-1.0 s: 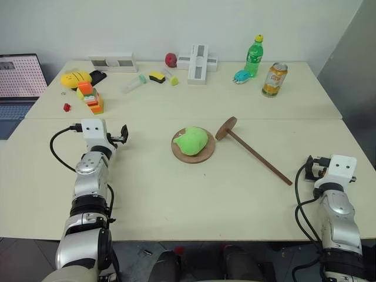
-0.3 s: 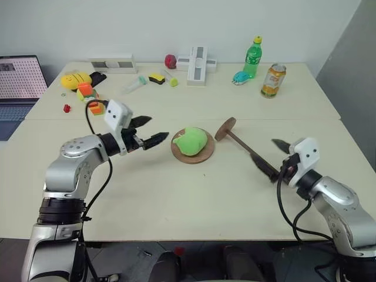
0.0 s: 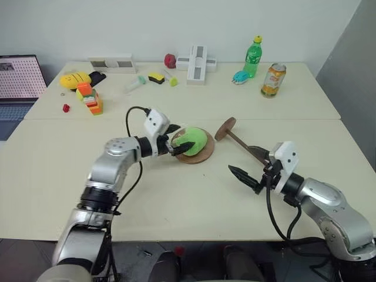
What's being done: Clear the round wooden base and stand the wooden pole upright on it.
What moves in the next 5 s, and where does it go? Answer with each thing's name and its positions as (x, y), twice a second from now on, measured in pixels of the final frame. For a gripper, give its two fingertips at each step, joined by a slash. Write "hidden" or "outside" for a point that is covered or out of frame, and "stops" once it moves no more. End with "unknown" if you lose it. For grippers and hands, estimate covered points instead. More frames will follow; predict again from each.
green plush toy: (192, 141) (195, 139) (172, 116) (126, 106) (125, 111) (119, 114) (116, 116) stops
wooden pole with disc top: (244, 143) (244, 143) (244, 143) (244, 143) (244, 143) (244, 143) (244, 143) (244, 143) (234, 130) (222, 113) (187, 56)
left gripper: (195, 143)/(181, 126) (200, 149)/(186, 133) (176, 121)/(162, 110) (134, 106)/(115, 100) (135, 96)/(111, 94) (144, 101)/(122, 94) (201, 168)/(194, 140) (203, 180)/(194, 152) (201, 181)/(190, 154) (196, 182)/(184, 156) (179, 165)/(156, 150)
right gripper: (228, 165)/(247, 146) (224, 168)/(244, 150) (227, 161)/(246, 144) (227, 155)/(247, 138) (228, 154)/(248, 137) (229, 153)/(246, 136) (235, 148)/(248, 135) (236, 156)/(245, 145) (231, 144)/(236, 137) (222, 128)/(224, 123) (176, 80)/(181, 76)

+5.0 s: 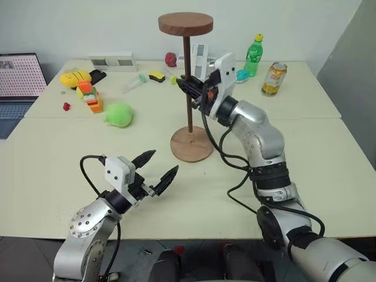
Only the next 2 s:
wooden pole with disc top: (187, 56) (187, 72) (186, 86) (186, 86) (180, 96)
right gripper: (176, 80)/(181, 76) (177, 90)/(183, 86) (177, 102)/(182, 98) (177, 100)/(183, 98) (173, 110)/(179, 106)

